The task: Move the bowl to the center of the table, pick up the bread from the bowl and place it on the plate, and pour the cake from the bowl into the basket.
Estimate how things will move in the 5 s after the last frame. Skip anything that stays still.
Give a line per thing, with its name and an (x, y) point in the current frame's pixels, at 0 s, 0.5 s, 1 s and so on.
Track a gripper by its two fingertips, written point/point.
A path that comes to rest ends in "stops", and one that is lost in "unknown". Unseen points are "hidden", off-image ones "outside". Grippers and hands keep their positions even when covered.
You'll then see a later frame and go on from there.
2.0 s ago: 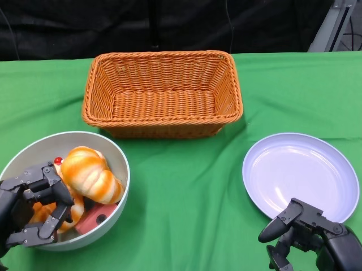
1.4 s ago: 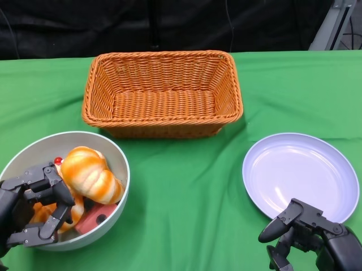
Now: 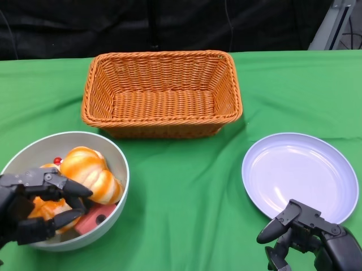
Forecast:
gray bowl: (63, 191) (63, 191) (63, 191) (63, 191) (63, 191) (63, 191) (64, 191) (72, 193) (89, 196) (114, 195) (138, 193)
small golden bread roll: (91, 176) (91, 176) (91, 176) (91, 176) (91, 176) (91, 176) (92, 176) (101, 175) (116, 173) (133, 169) (150, 164)
large ring-shaped bread: (48, 199) (48, 199) (48, 199) (48, 199) (48, 199) (48, 199) (49, 200) (59, 204) (79, 210) (105, 210) (131, 210)
pink cake with cherry: (67, 166) (67, 166) (67, 166) (67, 166) (67, 166) (67, 166) (68, 166) (73, 168) (81, 173) (98, 176) (114, 179)
salmon-pink cake slice: (95, 218) (95, 218) (95, 218) (95, 218) (95, 218) (95, 218) (97, 218) (108, 217) (130, 215) (152, 208) (173, 201)
brown chocolate cake: (89, 201) (89, 201) (89, 201) (89, 201) (89, 201) (89, 201) (91, 201) (99, 200) (116, 198) (134, 191) (153, 184)
left gripper: (84, 212)/(92, 193) (51, 188)/(66, 154) (14, 143)/(21, 94) (8, 153)/(14, 115) (2, 163)/(7, 136) (7, 158)/(4, 146) (20, 140)/(8, 144) (28, 139)/(21, 150) (38, 150)/(33, 164) (61, 157)/(54, 171) (83, 164)/(76, 179)
right gripper: (266, 248)/(257, 241) (261, 248)/(253, 242) (261, 248)/(252, 241) (260, 248)/(251, 242) (260, 249)/(251, 242) (259, 249)/(250, 243) (257, 249)/(249, 242) (257, 249)/(249, 242) (257, 248)/(249, 242) stops

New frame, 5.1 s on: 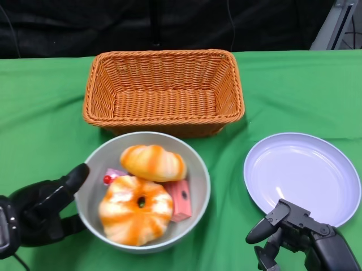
gray bowl: (143, 193) (166, 194) (192, 197) (210, 202) (202, 202) stops
small golden bread roll: (153, 163) (173, 164) (196, 167) (215, 172) (208, 172) (208, 172) (208, 172) (208, 172) (208, 172) (207, 172) (204, 171)
large ring-shaped bread: (136, 210) (158, 212) (183, 216) (202, 222) (195, 222) stops
pink cake with cherry: (117, 180) (135, 181) (156, 184) (174, 191) (170, 193) stops
salmon-pink cake slice: (178, 199) (198, 201) (220, 204) (237, 208) (234, 208) stops
brown chocolate cake: (157, 182) hidden hidden (192, 185) (188, 185) stops
left gripper: (87, 166)/(80, 181) (108, 169)/(102, 183) (131, 172)/(128, 185) (135, 171)/(133, 179) (97, 158)/(93, 155) (79, 166)/(80, 145) (83, 175)/(95, 163) (85, 176)/(97, 167) (87, 177)/(98, 171) (88, 178)/(99, 174) (88, 178)/(99, 174)
right gripper: (255, 247)/(246, 241) (254, 247)/(245, 241) (254, 247)/(244, 240) (254, 247)/(245, 240) (255, 246)/(245, 240) (261, 245)/(250, 237) (269, 244)/(256, 228) (254, 227)/(242, 197) (238, 209)/(227, 167) (224, 196)/(214, 143) (214, 198)/(204, 147)

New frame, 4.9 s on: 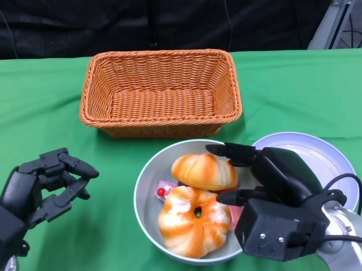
small golden bread roll: (205, 172) (201, 168) (200, 167) (200, 168) (197, 163) (203, 159) (233, 155) (273, 148) (314, 142) (312, 156) (298, 176)
large ring-shaped bread: (194, 222) (198, 219) (199, 217) (198, 216) (197, 219) stops
salmon-pink cake slice: (234, 208) (232, 204) stops
left gripper: (88, 178)/(98, 174) (89, 179)/(100, 176) (90, 181)/(102, 178) (92, 183)/(103, 180) (93, 185)/(105, 182) (94, 186)/(106, 183) (93, 185)/(105, 182) (91, 185)/(102, 182) (89, 184)/(100, 181) stops
right gripper: (216, 198)/(206, 147) (208, 195)/(198, 145) (204, 188)/(194, 144) (202, 184)/(191, 148) (200, 178)/(188, 145) (209, 175)/(197, 139) (238, 172)/(228, 135) (276, 165)/(270, 130) (314, 157)/(311, 125) (314, 172)/(304, 145) (304, 191)/(285, 170)

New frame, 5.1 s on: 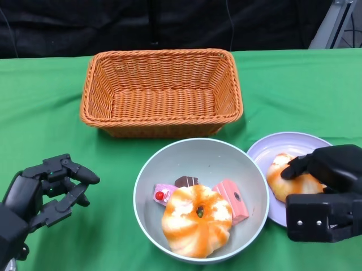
right gripper: (303, 195)/(282, 176) (286, 197)/(267, 157) (269, 202)/(249, 150) (251, 211)/(224, 159) (232, 220)/(200, 169) (229, 228)/(194, 180) (229, 236)/(194, 196) (230, 238)/(197, 207) (227, 237)/(197, 210) (224, 237)/(194, 211) (220, 237)/(192, 211)

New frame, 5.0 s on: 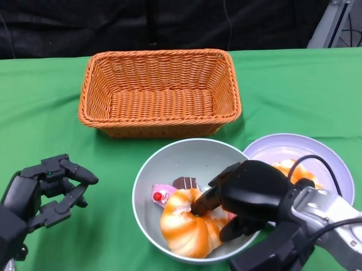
gray bowl: (200, 201) (197, 199) (195, 198) (195, 195) (192, 193) stops
large ring-shaped bread: (195, 223) (189, 219) (186, 217) (184, 207) (182, 205) (183, 208) stops
pink cake with cherry: (166, 195) (163, 192) (162, 189) (163, 182) (165, 177) stops
salmon-pink cake slice: (229, 205) hidden (228, 212) stops
brown chocolate cake: (185, 186) (183, 182) (184, 181) (186, 174) (189, 172) stops
right gripper: (220, 237)/(192, 211) (210, 231)/(186, 206) (206, 226)/(184, 205) (204, 219)/(185, 198) (203, 203)/(184, 195) (218, 191)/(198, 188) (224, 210)/(196, 186) (227, 225)/(192, 186) stops

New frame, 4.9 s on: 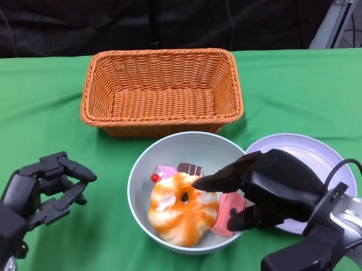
large ring-shaped bread: (183, 209) (183, 209) (183, 209) (181, 211) (179, 212) (179, 212) (180, 213) (181, 215) stops
brown chocolate cake: (189, 172) (189, 172) (189, 172) (188, 172) (187, 172) (187, 172) (187, 173) (186, 174) (185, 176) stops
right gripper: (227, 226)/(192, 185) (227, 226)/(192, 185) (225, 228)/(187, 183) (214, 225)/(180, 181) (207, 224)/(176, 180) (207, 224)/(175, 180) (209, 224)/(176, 182) (210, 226)/(176, 184) (211, 227)/(177, 185) (211, 225)/(178, 182) (213, 220)/(180, 176)

